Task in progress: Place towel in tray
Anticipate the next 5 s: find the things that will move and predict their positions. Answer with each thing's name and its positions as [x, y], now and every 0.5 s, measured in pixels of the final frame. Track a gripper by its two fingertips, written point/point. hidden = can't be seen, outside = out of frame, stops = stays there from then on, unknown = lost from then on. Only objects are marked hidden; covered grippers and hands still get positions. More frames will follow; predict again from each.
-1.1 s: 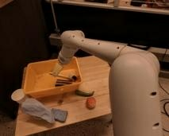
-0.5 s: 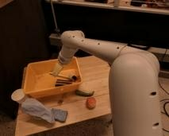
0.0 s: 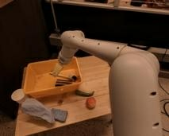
grey-blue towel: [38, 110] [38, 110] [38, 110] [38, 110] [38, 110] [38, 110] [37, 110] [34, 108] [29, 104] [29, 87] [29, 70]
robot's right gripper: [54, 75]/[64, 64] [54, 75]/[64, 64] [54, 76]/[63, 65] [49, 87]/[57, 73] [45, 104]/[51, 87] [45, 111]/[49, 94] [45, 115]/[48, 101] [44, 111]/[45, 107] [38, 107]/[39, 104] [38, 93]/[39, 89] [38, 70]/[39, 67]

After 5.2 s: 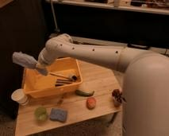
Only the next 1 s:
grey-blue towel: [29, 63] [37, 71] [43, 78]
robot's right gripper: [37, 66]/[37, 64] [44, 71]/[45, 68] [47, 84]/[49, 75]

